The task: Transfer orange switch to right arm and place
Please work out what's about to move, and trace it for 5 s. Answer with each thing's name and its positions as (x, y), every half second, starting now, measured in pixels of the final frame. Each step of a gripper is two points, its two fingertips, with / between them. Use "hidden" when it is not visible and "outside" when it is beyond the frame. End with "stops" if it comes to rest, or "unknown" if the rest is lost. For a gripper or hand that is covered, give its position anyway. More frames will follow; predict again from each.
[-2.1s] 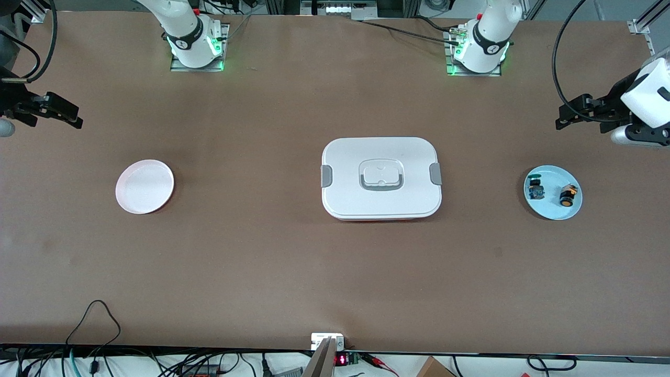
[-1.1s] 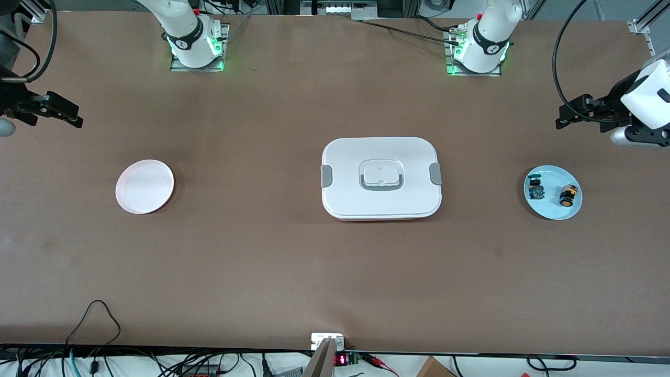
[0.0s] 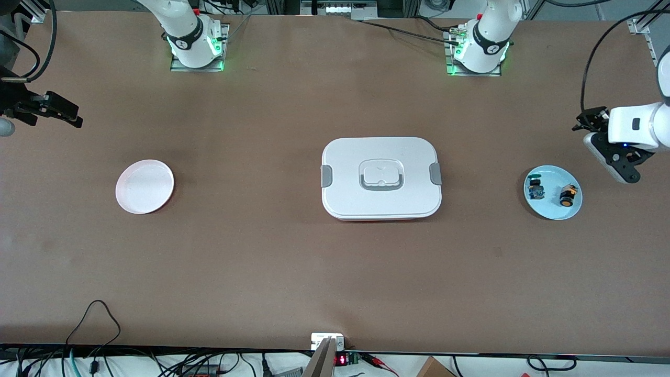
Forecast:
orange and black switch: (568, 196) (568, 196) (568, 196) (568, 196) (568, 196) (568, 196) (568, 196) (561, 195) (531, 190) (466, 177) (388, 163)
robot's left gripper: (575, 128)/(600, 155) (588, 157)/(597, 188) (591, 167)/(589, 195) (578, 180)/(569, 203) (573, 184)/(565, 205) (570, 186)/(563, 207) (569, 192)/(563, 208) (565, 191)/(560, 208) (536, 182)/(530, 202) (475, 162)/(468, 187) (388, 146)/(380, 175)
robot's right gripper: (38, 123)/(79, 125) (38, 123)/(79, 125) (38, 123)/(79, 125) (38, 123)/(79, 125) (38, 123)/(79, 125) (38, 123)/(79, 125) (38, 123)/(79, 125) (38, 124)/(79, 126) (37, 124)/(78, 125) (74, 126)/(105, 122) (141, 127)/(159, 115)

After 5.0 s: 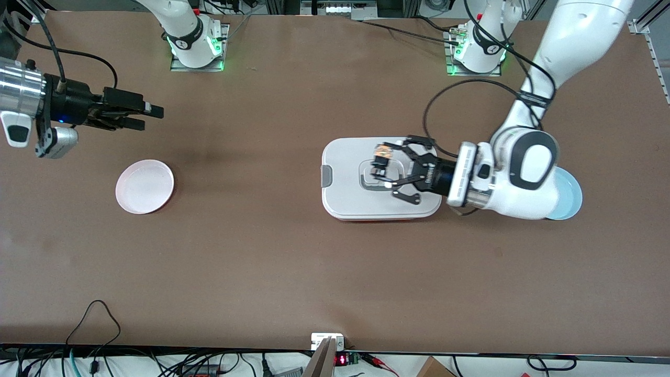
orange and black switch: (381, 161) (299, 155) (284, 153) (281, 154) stops
robot's left gripper: (379, 146)/(372, 176) (295, 138)/(293, 170) (281, 136)/(281, 168) (278, 138)/(279, 171) (272, 138)/(274, 171) stops
robot's right gripper: (146, 127)/(162, 115) (191, 136)/(191, 128) (211, 142)/(201, 141) (232, 145)/(222, 146) (247, 151)/(236, 153) (263, 148)/(254, 151) (273, 151)/(265, 156) (279, 151)/(270, 155) (289, 146)/(284, 148) stops

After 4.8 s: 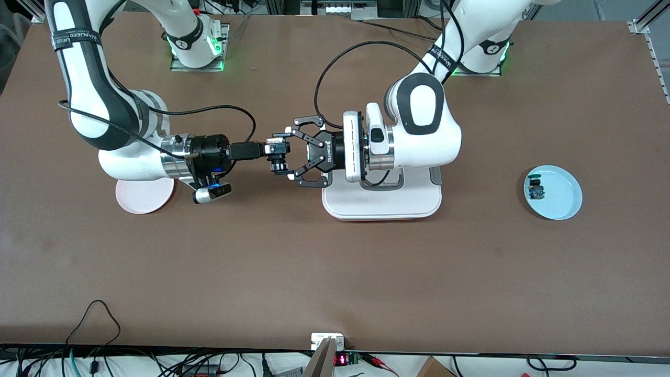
orange and black switch: (277, 156) (274, 157) (266, 161) (225, 157) (188, 150) (166, 147) (143, 161) (135, 176) (135, 184) (140, 184) (145, 185)
robot's left gripper: (272, 139)/(275, 172) (275, 135)/(279, 177) (288, 144)/(292, 189) (358, 165)/(358, 211) (447, 194)/(448, 237) (534, 208)/(541, 248) (565, 208)/(574, 246) (615, 181)/(642, 216) (612, 131)/(653, 150) (586, 125)/(630, 126) (570, 137)/(611, 136)
robot's right gripper: (289, 147)/(286, 148) (288, 148)/(285, 148) (279, 154)/(276, 154) (241, 154)/(238, 153) (196, 144)/(196, 140) (168, 145)/(171, 138) (140, 160)/(145, 152) (130, 180)/(134, 171) (128, 192)/(132, 182) (137, 192)/(140, 183) (138, 193)/(140, 184)

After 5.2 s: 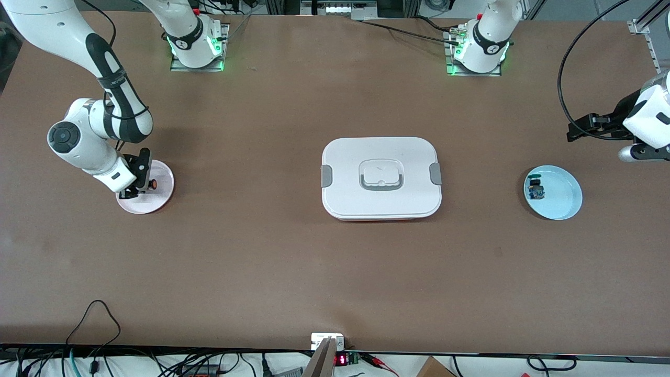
robot's right gripper: (141, 193)/(142, 184) (142, 195)/(144, 181) (132, 204)/(138, 179) (118, 207)/(129, 178) (116, 203)/(137, 178) (138, 187)/(165, 174) (133, 174)/(163, 167) (92, 177)/(129, 171) (74, 170)/(112, 173) (33, 143)/(75, 147) (41, 132)/(81, 136)

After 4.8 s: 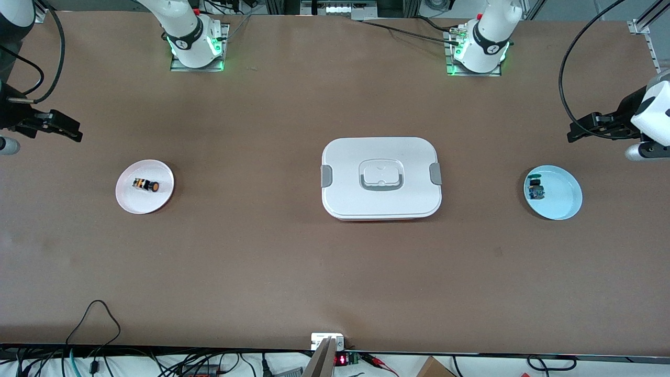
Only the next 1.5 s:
robot's right gripper: (37, 136)/(78, 139) (50, 134)/(89, 137) (37, 123)/(79, 126) (34, 122)/(76, 124)

